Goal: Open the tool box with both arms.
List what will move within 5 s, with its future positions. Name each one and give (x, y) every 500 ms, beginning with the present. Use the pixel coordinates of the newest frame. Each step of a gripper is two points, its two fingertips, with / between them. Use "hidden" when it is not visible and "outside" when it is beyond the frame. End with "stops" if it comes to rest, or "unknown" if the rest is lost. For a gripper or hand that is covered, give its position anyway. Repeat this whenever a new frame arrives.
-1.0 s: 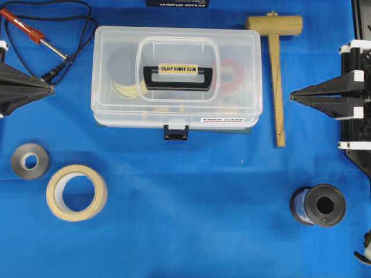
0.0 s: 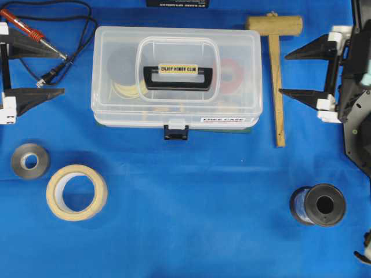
clear plastic tool box: (177, 78) (177, 78) (177, 78) (177, 78) (177, 77) (177, 73) (177, 71) (177, 68) (177, 64) stops
robot's left gripper: (59, 52)/(64, 95) (74, 61)/(81, 101) (83, 60)/(90, 99) (87, 58)/(95, 97) (90, 60)/(98, 98) (82, 38)/(94, 77) (80, 31)/(93, 71) (76, 12)/(92, 51) outside/(92, 19) outside outside
robot's right gripper: (281, 95)/(289, 57) (268, 98)/(277, 64) (260, 96)/(269, 62) (258, 95)/(267, 60) (258, 94)/(268, 60) (261, 86)/(271, 50) (265, 80)/(276, 43) (267, 61)/(282, 24) (265, 30)/outside (261, 8)/outside outside

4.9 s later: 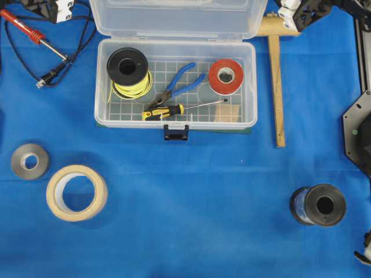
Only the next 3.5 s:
robot's left gripper: outside outside outside outside (69, 14)/(84, 53) (68, 69)/(70, 114) (45, 73)/(45, 118) (41, 77)/(41, 121)
robot's right gripper: outside outside outside outside (257, 71)/(270, 35) (255, 122)/(257, 82) (293, 125)/(293, 84) (298, 130)/(299, 93)

